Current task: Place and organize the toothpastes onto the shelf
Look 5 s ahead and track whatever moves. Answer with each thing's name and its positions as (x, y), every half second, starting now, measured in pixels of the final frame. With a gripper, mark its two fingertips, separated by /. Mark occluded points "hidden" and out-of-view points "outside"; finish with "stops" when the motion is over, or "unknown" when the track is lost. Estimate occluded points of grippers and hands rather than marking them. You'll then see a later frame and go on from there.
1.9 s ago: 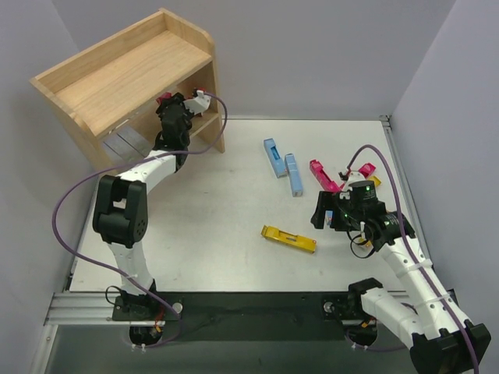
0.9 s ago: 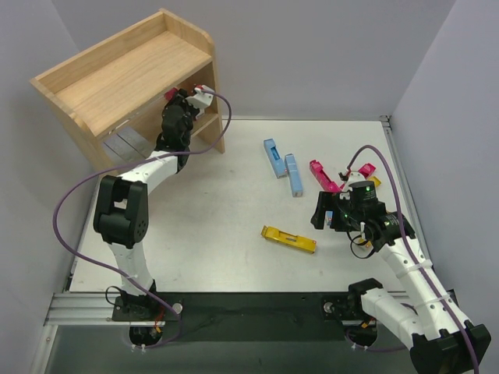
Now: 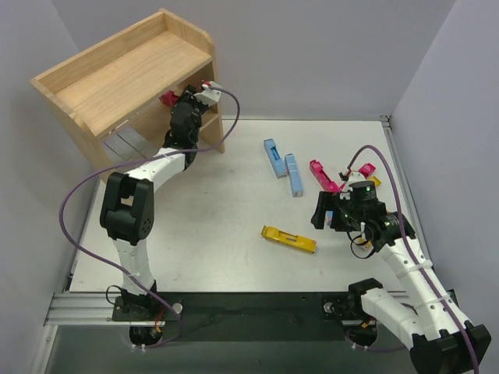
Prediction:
pink toothpaste box: (182, 104) (182, 104) (185, 104) (183, 104) (183, 104) (183, 102) (184, 102) (187, 100) (191, 99) stops
robot's left gripper: (186, 87)/(195, 92) (179, 91)/(192, 95) (172, 107)/(178, 108) (178, 106)/(181, 106) (181, 107)/(184, 108) (164, 112)/(166, 114) (170, 113)/(171, 113) (172, 109)/(172, 110) (178, 103)/(178, 104) (183, 98)/(184, 99) (178, 95)/(185, 105)
robot's right gripper: (313, 220)/(337, 221) (313, 220)/(337, 221) (314, 220)/(338, 221) (315, 223)/(339, 224) (315, 228)/(339, 228) stops

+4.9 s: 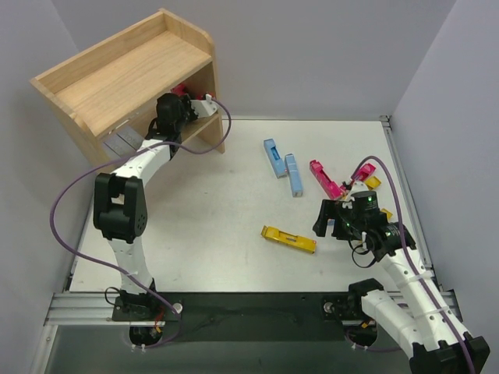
pink toothpaste box: (327, 180) (327, 180) (327, 180) (327, 180) (327, 180) (326, 180) (322, 182) (315, 180) (301, 182) (283, 186) (279, 187)
robot's left gripper: (180, 97)/(184, 103) (170, 98)/(184, 114) (194, 111)/(208, 128) (219, 160)/(238, 177) (205, 190)/(227, 203) (198, 204)/(221, 214) (202, 212)/(225, 222) (216, 211)/(238, 219) (255, 201)/(276, 207) (269, 201)/(290, 207) (273, 199)/(285, 200)
robot's right gripper: (315, 228)/(338, 230) (316, 221)/(340, 223) (320, 212)/(344, 215) (328, 180)/(352, 183) (320, 165)/(339, 166) (312, 171)/(328, 171) (314, 175)/(321, 175) (318, 175)/(325, 176) (298, 167)/(306, 170) (283, 170)/(290, 174) (279, 171)/(286, 176)

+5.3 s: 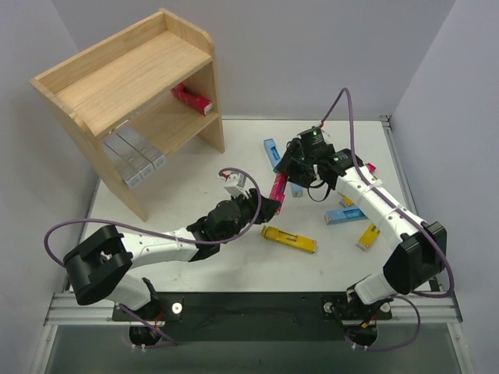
pink toothpaste box: (278, 189) (258, 169) (231, 131) (190, 118) (192, 116) (186, 108) (184, 104) (184, 103) (184, 104) (184, 104) (180, 107)
robot's left gripper: (271, 202)/(279, 202) (258, 196)/(267, 195) (230, 151)/(238, 146) (196, 137)/(202, 129) (198, 133)/(202, 125) (188, 117)/(192, 108) (188, 115)/(192, 105) (187, 117)/(195, 96) (187, 125)/(196, 105) (189, 120)/(192, 113) (187, 122)/(188, 118)
robot's right gripper: (276, 171)/(288, 178) (288, 168)/(308, 177) (318, 195)/(339, 200) (321, 207)/(343, 209) (320, 209)/(343, 210) (320, 213)/(343, 211) (322, 213)/(346, 210) (323, 213)/(347, 210) stops

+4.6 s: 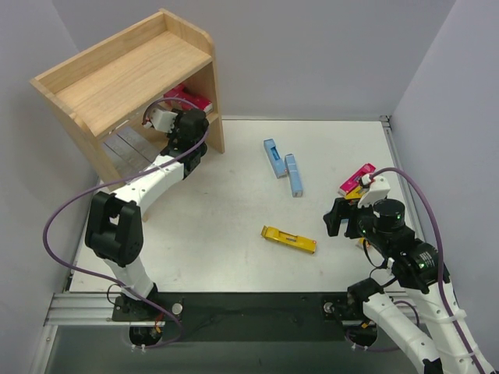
pink toothpaste box: (184, 104) (178, 108) (174, 111) (173, 111) (175, 110) (180, 108) (184, 106) stops
robot's left gripper: (189, 119)/(192, 113) (185, 127)/(187, 122) (179, 132)/(182, 126) (165, 128)/(168, 122) (164, 123)/(167, 118) (172, 116)/(176, 111) (173, 110)/(179, 104) (170, 121)/(175, 115) (175, 133)/(183, 125) (208, 150)/(228, 152) (204, 179)/(228, 192)
robot's right gripper: (325, 216)/(349, 213) (325, 217)/(348, 214) (325, 217)/(349, 214) (325, 217)/(349, 214) (325, 217)/(349, 214) (325, 218)/(349, 214) (327, 217)/(351, 214) (327, 217)/(351, 214) (332, 216)/(357, 215) (351, 194)/(375, 207) (365, 156)/(384, 170)

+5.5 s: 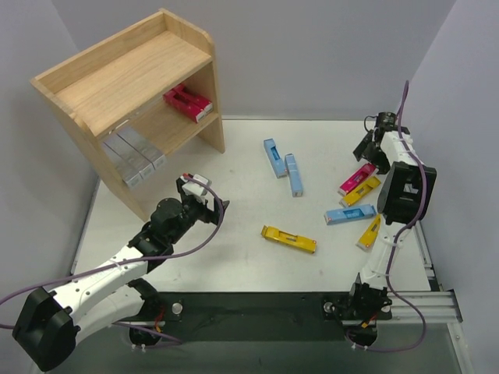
pink toothpaste box: (356, 179) (354, 178) (349, 174) (330, 179) (316, 196) (314, 202) (314, 203) (310, 203) (277, 180) (228, 147) (185, 127)
robot's left gripper: (205, 189)/(229, 202) (209, 192)/(232, 206) (218, 199)/(240, 213) (260, 204)/(279, 225) (291, 205)/(310, 228) (296, 204)/(317, 222) (299, 208)/(314, 221) (300, 212)/(309, 220) (275, 197)/(285, 202) (215, 160)/(227, 159) (182, 136)/(194, 132)
robot's right gripper: (360, 160)/(377, 172) (357, 165)/(367, 172) (357, 165)/(364, 170) (335, 158)/(342, 163) (319, 179)/(326, 185) (319, 186)/(326, 191) (319, 186)/(327, 191) (317, 183)/(330, 193) (323, 178)/(346, 191) (332, 195)/(357, 206) (333, 201)/(360, 209)

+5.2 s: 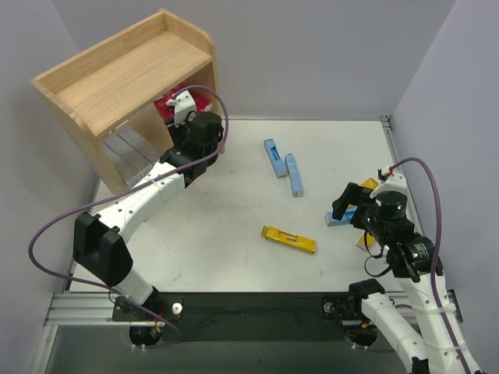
robot's left gripper: (174, 132)/(185, 127) (175, 134)/(185, 129) (174, 124)/(184, 120) (173, 123)/(187, 117) (172, 124)/(190, 116) (173, 125)/(192, 118) (173, 130)/(180, 127) (167, 132)/(173, 129) (166, 132)/(172, 129) (159, 130)/(165, 127) (160, 124)/(165, 121)
robot's right gripper: (334, 203)/(362, 210) (336, 207)/(365, 212) (337, 209)/(367, 214) (337, 210)/(367, 215) (337, 211)/(366, 216) (336, 211)/(365, 216) (334, 212)/(363, 217) stops

